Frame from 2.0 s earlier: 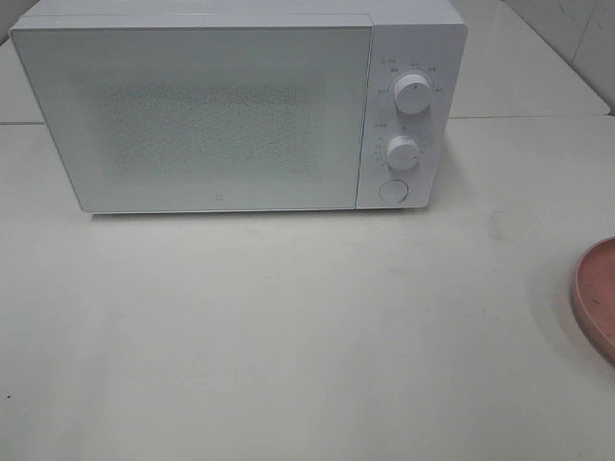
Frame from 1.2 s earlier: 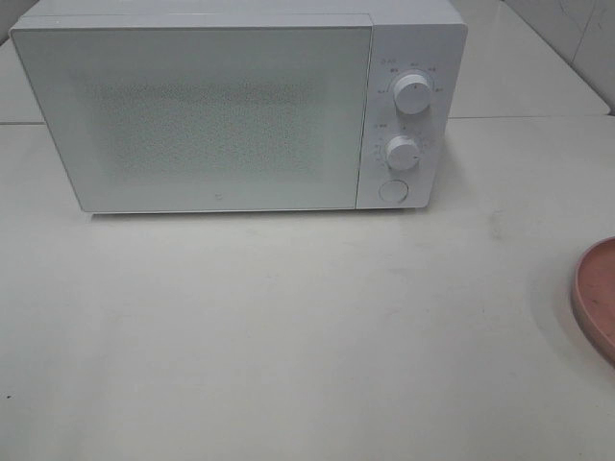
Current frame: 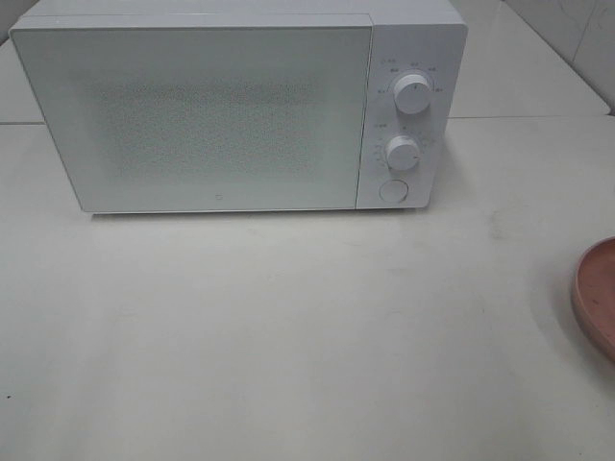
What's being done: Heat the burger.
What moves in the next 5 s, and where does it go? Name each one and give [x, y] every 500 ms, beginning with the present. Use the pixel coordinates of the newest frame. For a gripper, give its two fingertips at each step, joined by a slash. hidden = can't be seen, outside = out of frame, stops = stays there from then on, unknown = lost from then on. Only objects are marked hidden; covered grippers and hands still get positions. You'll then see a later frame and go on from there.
black robot gripper: outside [552, 170]/[557, 154] [507, 167]/[512, 152] [477, 174]/[483, 160] [447, 197]/[453, 184] [425, 215]/[432, 201] [412, 225]/[419, 211] [415, 224]/[422, 210] [431, 229]/[434, 216] [439, 232]/[439, 219] [419, 228]/[419, 215]

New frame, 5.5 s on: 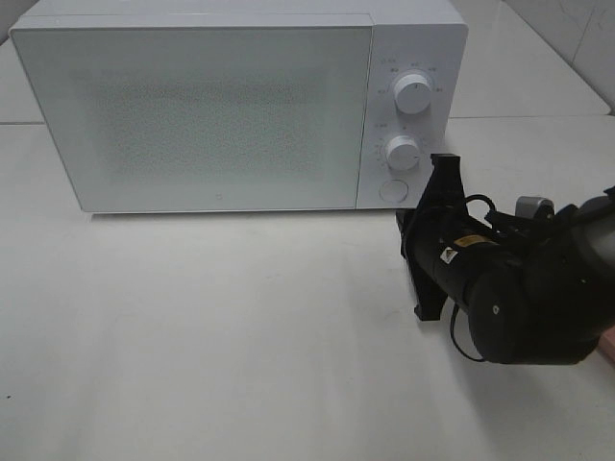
white microwave door: [205, 120] [205, 120] [205, 120] [205, 120] [205, 120] [188, 140] [146, 188] [124, 211] [120, 213] stops
black robot gripper: [400, 223]/[400, 211] [388, 204]/[388, 194] [387, 197]/[387, 187] [390, 195]/[390, 186] [391, 194]/[391, 185] [392, 193]/[392, 183] [391, 193]/[391, 183] [395, 198]/[395, 188] [407, 211]/[407, 201] [416, 227]/[414, 217] [436, 241]/[436, 232]

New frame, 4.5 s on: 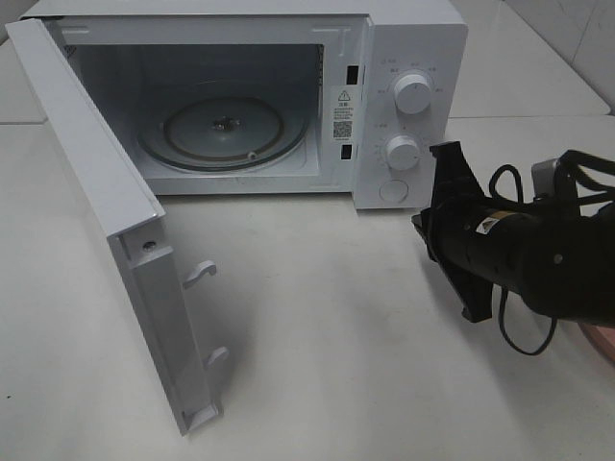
black robot gripper: [416, 227]/[414, 217] [436, 241]/[436, 232] [474, 275]/[475, 259] [536, 284]/[536, 265] [563, 277]/[573, 255] [569, 296]/[595, 271] [558, 319]/[592, 292] [560, 330]/[593, 304] [562, 336]/[593, 312] [578, 335]/[598, 315] [593, 333]/[603, 317]

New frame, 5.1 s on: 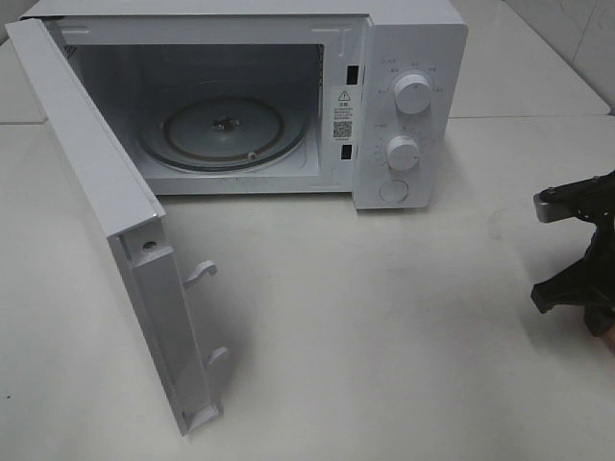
pink plate: [613, 295] hidden hidden hidden hidden hidden [597, 244] [549, 244] [485, 237] [421, 238] [374, 241]
burger: hidden hidden hidden hidden hidden hidden [604, 194] [545, 190] [466, 186] [389, 189] [333, 195]
black robot gripper: [596, 333]/[604, 318] [606, 322]/[610, 307] [613, 311]/[613, 298] [613, 308]/[613, 295] [613, 308]/[613, 296] [611, 309]/[612, 296] [588, 309]/[591, 295] [552, 309]/[552, 294] [503, 303]/[503, 288] [460, 303]/[460, 288] [434, 301]/[433, 285]

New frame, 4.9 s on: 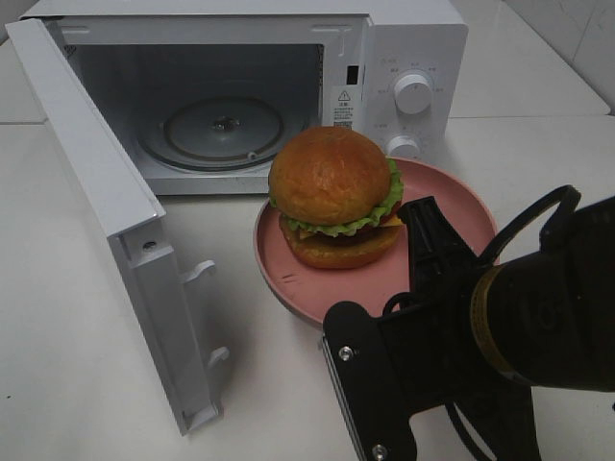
pink plate: [376, 244] [367, 230] [356, 221] [350, 227] [333, 216] [322, 215] [310, 214] [283, 214] [259, 190] [239, 171] [225, 160]
burger: [334, 197] [328, 185] [314, 179] [311, 188] [299, 175] [286, 177] [274, 180] [247, 183] [230, 158] [215, 140] [203, 130]
black robot gripper: [434, 304]/[433, 289] [431, 285]/[430, 270] [425, 268]/[424, 253] [429, 266]/[428, 251] [422, 250]/[420, 235] [407, 247]/[405, 233] [392, 245]/[390, 230] [359, 244]/[357, 230] [329, 216]/[327, 203] [301, 194]/[299, 182] [280, 182]/[278, 170]

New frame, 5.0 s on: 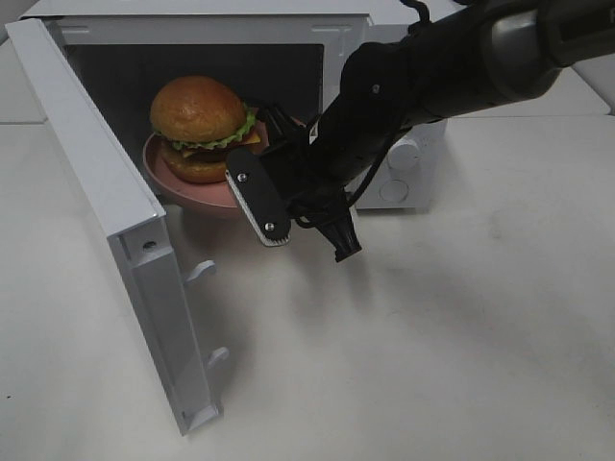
pink plate: [225, 160] [229, 144] [224, 135] [228, 130] stops
burger: [203, 130] [209, 115] [202, 108] [206, 103] [209, 100] stops
black robot gripper: [280, 182]/[278, 170] [272, 169]/[270, 158] [261, 161]/[259, 150] [258, 158]/[255, 145] [259, 166]/[251, 138] [266, 185]/[254, 132] [282, 201]/[276, 135] [316, 219]/[315, 149] [363, 239]/[377, 169] [441, 259]/[454, 198] [557, 297]/[577, 230]

